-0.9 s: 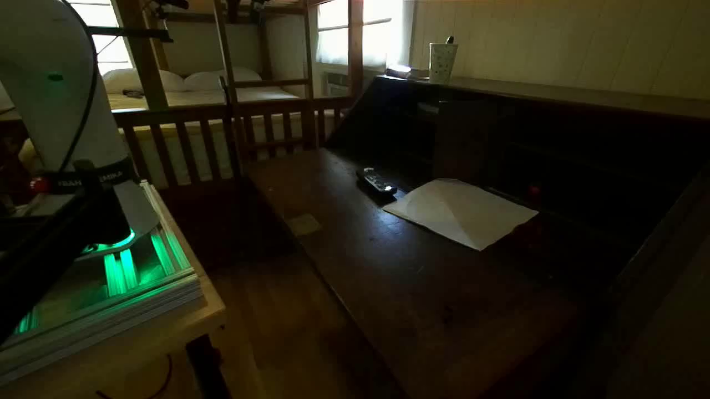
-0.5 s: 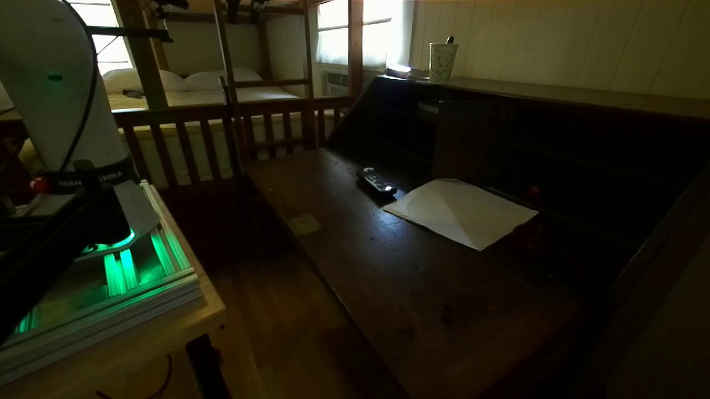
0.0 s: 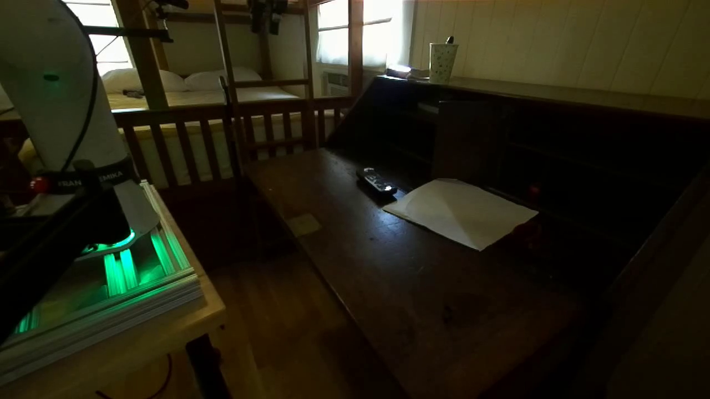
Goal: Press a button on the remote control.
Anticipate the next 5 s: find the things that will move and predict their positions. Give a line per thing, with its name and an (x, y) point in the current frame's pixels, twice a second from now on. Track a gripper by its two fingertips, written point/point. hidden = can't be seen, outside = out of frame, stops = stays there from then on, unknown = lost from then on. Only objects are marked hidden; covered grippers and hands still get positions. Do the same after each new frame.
gripper: (275, 34)/(259, 34) (338, 89)/(332, 85) (357, 128)/(356, 127) (359, 131)/(359, 131) (363, 144)/(363, 144) (372, 157)/(372, 157) (376, 167)/(376, 166) (378, 173)/(378, 173) (378, 178)/(378, 178) stops

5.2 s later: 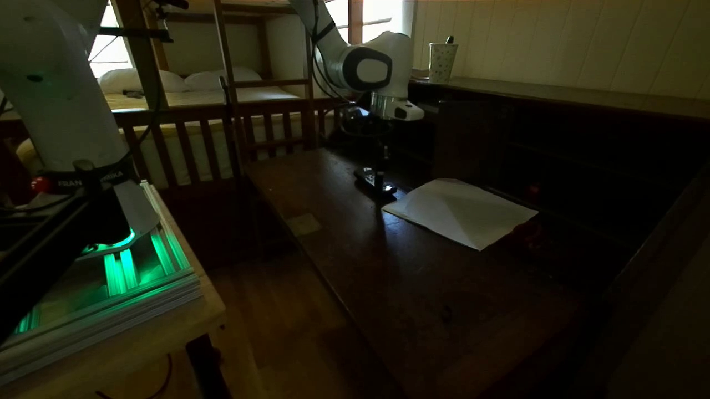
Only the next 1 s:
gripper: (378, 183)/(378, 182) (385, 172)/(385, 172) (370, 144)/(370, 140)

